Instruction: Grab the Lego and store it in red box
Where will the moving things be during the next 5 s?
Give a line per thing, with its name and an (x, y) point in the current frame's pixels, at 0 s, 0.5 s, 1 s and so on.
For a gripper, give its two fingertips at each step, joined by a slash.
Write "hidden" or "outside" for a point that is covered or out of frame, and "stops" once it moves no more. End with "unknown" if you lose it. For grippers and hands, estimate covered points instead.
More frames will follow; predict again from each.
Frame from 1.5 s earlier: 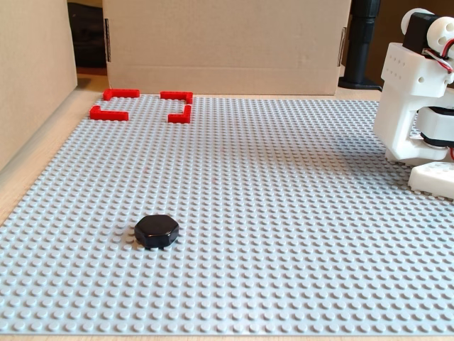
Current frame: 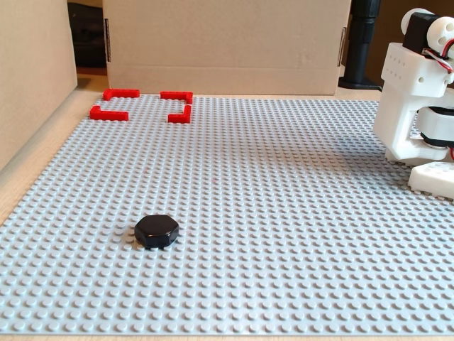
white robot gripper: outside outside outside outside outside (211, 23)/(228, 30) (183, 71)/(200, 83) (153, 122)/(174, 142) (142, 170)/(163, 193) (145, 220)/(169, 247) (140, 218)/(172, 253)

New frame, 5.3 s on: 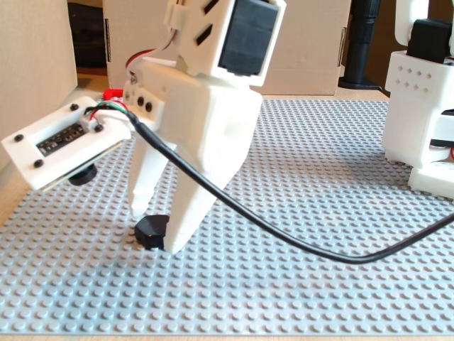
black hexagonal Lego piece: (157, 231) (160, 238) (160, 238) (160, 238) (164, 242) (165, 242) (165, 242) (165, 242) (165, 242) (165, 242) hidden
white robot gripper: (136, 217)/(172, 253) (156, 227)/(187, 256) (153, 227)/(180, 256) (151, 228)/(177, 255) (155, 232)/(177, 256) (148, 216)/(174, 243) (144, 206)/(174, 237) (147, 223)/(178, 258) (155, 233)/(177, 257) (155, 234)/(177, 258) outside

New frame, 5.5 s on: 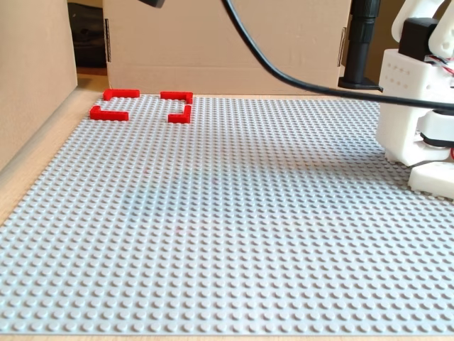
black hexagonal Lego piece: hidden hidden (145, 61) (156, 103) (158, 107) stops
white robot gripper: outside outside (151, 58)/(137, 65) (161, 100)/(148, 108) (156, 94)/(145, 100) outside outside outside outside outside outside

